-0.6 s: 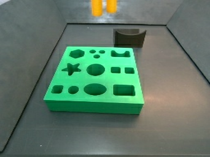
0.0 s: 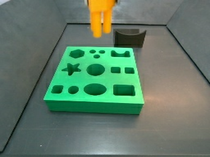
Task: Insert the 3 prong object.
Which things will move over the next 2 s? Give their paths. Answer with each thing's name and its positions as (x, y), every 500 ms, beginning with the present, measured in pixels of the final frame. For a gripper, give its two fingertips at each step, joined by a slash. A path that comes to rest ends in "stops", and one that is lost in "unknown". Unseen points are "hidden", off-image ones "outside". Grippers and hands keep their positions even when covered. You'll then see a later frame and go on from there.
orange three-prong peg: (101, 14) (99, 23) (97, 33) (98, 37) (98, 43)
robot gripper: (87, 6)/(116, 3) (88, 19)/(113, 16) (88, 33)/(109, 28) (91, 38)/(109, 33) (91, 45)/(110, 40)

